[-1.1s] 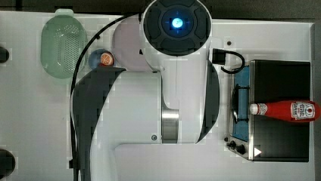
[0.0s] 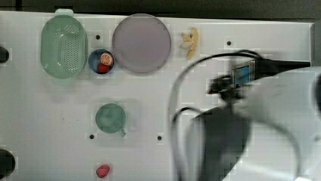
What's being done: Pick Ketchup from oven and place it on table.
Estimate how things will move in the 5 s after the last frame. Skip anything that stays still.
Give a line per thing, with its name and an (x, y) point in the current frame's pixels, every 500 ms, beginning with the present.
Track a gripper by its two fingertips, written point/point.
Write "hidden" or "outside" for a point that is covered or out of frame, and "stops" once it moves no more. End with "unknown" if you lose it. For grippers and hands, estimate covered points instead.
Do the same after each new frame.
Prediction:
gripper: (231, 123)/(217, 92) (284, 126)/(281, 96) (303, 124)/(303, 97) (288, 122)/(288, 96) (299, 122)/(301, 102) (272, 107)/(269, 87) (202, 71)/(192, 52) (157, 88)/(144, 73) (176, 114)/(167, 101) (173, 113)/(163, 100) (178, 98)/(166, 80)

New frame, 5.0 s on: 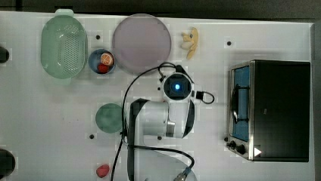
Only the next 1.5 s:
gripper: (179, 99)/(166, 82) (186, 76)/(169, 52) (186, 79)/(167, 53) (189, 92)/(167, 63)

